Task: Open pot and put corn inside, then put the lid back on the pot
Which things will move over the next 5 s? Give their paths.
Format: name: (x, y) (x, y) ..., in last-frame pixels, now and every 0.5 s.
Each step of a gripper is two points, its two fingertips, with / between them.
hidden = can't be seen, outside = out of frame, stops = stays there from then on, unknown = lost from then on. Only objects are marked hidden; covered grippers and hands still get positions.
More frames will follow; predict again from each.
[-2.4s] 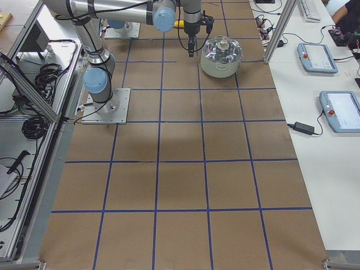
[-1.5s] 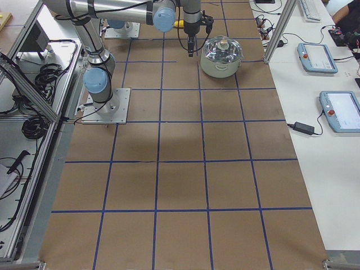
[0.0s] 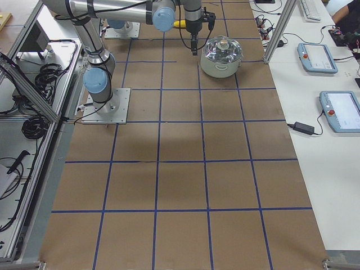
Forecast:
robot's right gripper: (196, 43)/(195, 55) (194, 46)/(193, 58) (197, 43)/(195, 55) (206, 29)/(206, 40) (214, 29)/(216, 39) (219, 39)/(221, 48) (220, 42)/(222, 51) (222, 39)/(224, 49) stops

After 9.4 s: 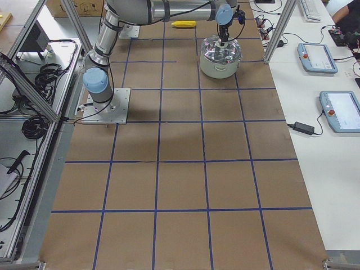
glass pot lid: (221, 49) (219, 41) (215, 38) (208, 44) (201, 50) (197, 56) (195, 62) (193, 69) (195, 70) (198, 71) (199, 79)
yellow corn cob: (183, 24) (183, 24) (183, 24) (183, 24) (183, 24) (183, 24) hidden hidden hidden (224, 23) (226, 39)
robot's left gripper: outside outside outside (186, 2)/(187, 9) (186, 13)/(188, 20) (187, 19)/(188, 25) (188, 22)/(189, 25) (197, 17)/(197, 19) (214, 13)/(214, 15) (227, 23)/(228, 25) (229, 37)/(229, 40)
robot's right gripper: (221, 40)/(222, 45) (219, 31)/(221, 37) (217, 23)/(218, 28) (211, 30)/(212, 35) (203, 38)/(204, 43) (194, 53)/(195, 58) (193, 60)/(194, 66) (195, 60)/(196, 66) (196, 59)/(197, 65) (198, 61)/(198, 68) (199, 69)/(198, 76)

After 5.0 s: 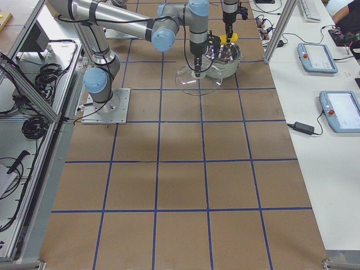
glass pot lid: (199, 79) (198, 80) (197, 79) (202, 68) (206, 56) (210, 49) (213, 49) (217, 49) stops
yellow corn cob: (226, 39) (223, 48) (221, 56) (221, 57) stops
robot's left gripper: (229, 37)/(229, 40) (226, 45)/(227, 49) (227, 33)/(228, 42) (218, 5)/(220, 13) outside outside outside stops
robot's right gripper: (199, 69)/(198, 76) (198, 71)/(198, 78) (197, 71)/(196, 77) (197, 64)/(197, 70) (203, 48)/(204, 55) (209, 38)/(211, 44) (213, 37)/(215, 43) (216, 41)/(218, 46) (217, 42)/(220, 48) stops

